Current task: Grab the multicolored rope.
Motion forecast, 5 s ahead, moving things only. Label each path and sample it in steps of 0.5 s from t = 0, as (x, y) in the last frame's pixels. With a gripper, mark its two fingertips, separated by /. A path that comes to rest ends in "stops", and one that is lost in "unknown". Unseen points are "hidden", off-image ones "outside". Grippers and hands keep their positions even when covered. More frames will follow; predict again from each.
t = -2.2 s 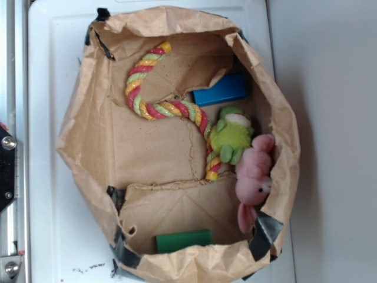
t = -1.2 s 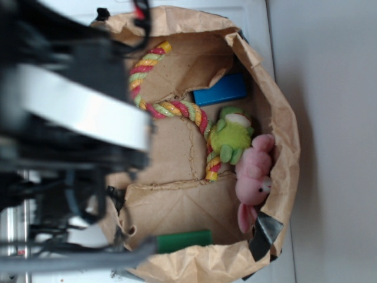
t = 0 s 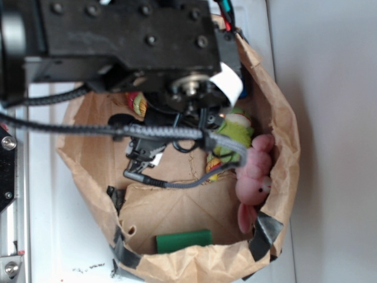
black robot gripper: (165, 144)/(197, 88) (151, 141)/(186, 87) (140, 138)/(178, 85) (141, 134)/(177, 81) (145, 129)/(181, 77) (149, 124)/(184, 73) (156, 118)/(188, 70) (159, 113)/(190, 68) (135, 115)/(168, 70) (137, 116)/(169, 71) (145, 121)/(177, 74)

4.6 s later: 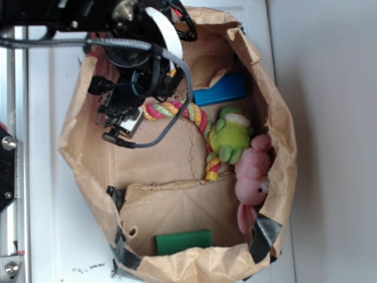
black robot gripper: (138, 117)/(170, 71) (144, 122)/(176, 74) (138, 125)/(170, 75) (139, 133)/(172, 82) (143, 136)/(176, 86) (165, 137)/(194, 86) (186, 139)/(213, 88) (186, 137)/(211, 89) (178, 138)/(200, 87) (167, 136)/(188, 84) (163, 133)/(181, 81)

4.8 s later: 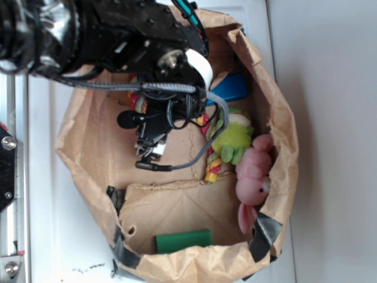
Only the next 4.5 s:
multicolored rope: (172, 111) (172, 111) (172, 111) (172, 110) (171, 109) (170, 110) (170, 111) (161, 105) (163, 110) (167, 107)
green plush frog: (232, 135) (232, 135) (232, 135) (232, 135) (232, 135) (232, 135) (232, 136) (228, 136) (221, 140) (221, 140)
black robot gripper: (160, 134)/(180, 81) (168, 130)/(183, 80) (163, 131)/(176, 83) (165, 124)/(175, 89) (168, 118)/(174, 96) (168, 116)/(174, 100) (168, 118)/(174, 101) (166, 115)/(168, 97) (178, 122)/(175, 101) (186, 120)/(180, 98)

